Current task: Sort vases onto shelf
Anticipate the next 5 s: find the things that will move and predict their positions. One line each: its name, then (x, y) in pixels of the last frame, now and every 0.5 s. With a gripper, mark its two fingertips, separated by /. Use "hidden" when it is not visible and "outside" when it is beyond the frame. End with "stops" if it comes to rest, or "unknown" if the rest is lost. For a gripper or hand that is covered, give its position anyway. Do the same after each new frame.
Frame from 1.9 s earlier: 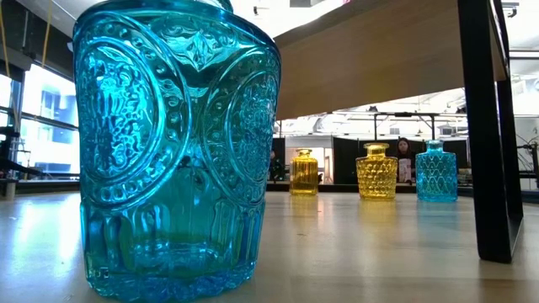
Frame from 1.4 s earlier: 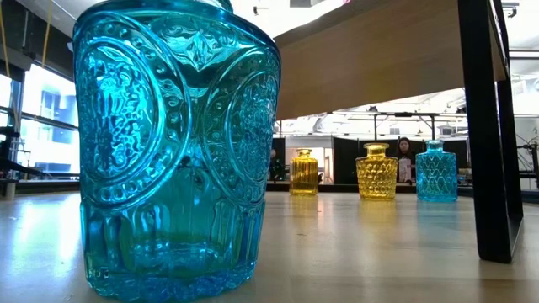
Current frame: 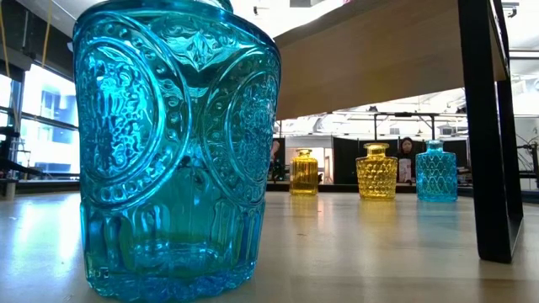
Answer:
clear ribbed glass vase: hidden hidden hidden hidden hidden hidden hidden (302, 15) (300, 19) (296, 20) (289, 21)
right gripper: outside outside outside outside outside outside outside (304, 3)/(321, 13) (293, 8)/(313, 17) (289, 4)/(314, 15) (282, 3)/(309, 16)

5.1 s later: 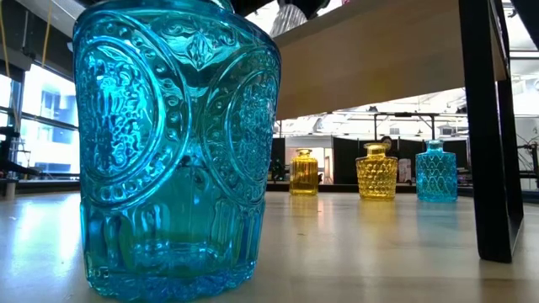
clear ribbed glass vase: (288, 21) (286, 24) (286, 24) (286, 23) (286, 31) (285, 32) (283, 32) (283, 32) (279, 31) (271, 28) (269, 27)
right gripper: (280, 3)/(307, 16) (277, 10)/(305, 18) (277, 9)/(305, 17) (277, 8)/(305, 16) (271, 19)/(305, 19) (283, 11)/(308, 11) (294, 3)/(311, 3) (307, 18)/(322, 17) (302, 24)/(318, 22) (289, 29)/(308, 25) (284, 25)/(313, 15)

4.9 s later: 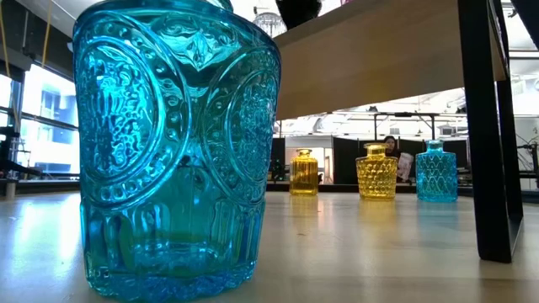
left gripper: outside outside outside outside outside outside outside (253, 16)/(277, 6) (250, 17)/(268, 10) (247, 17)/(264, 11) outside

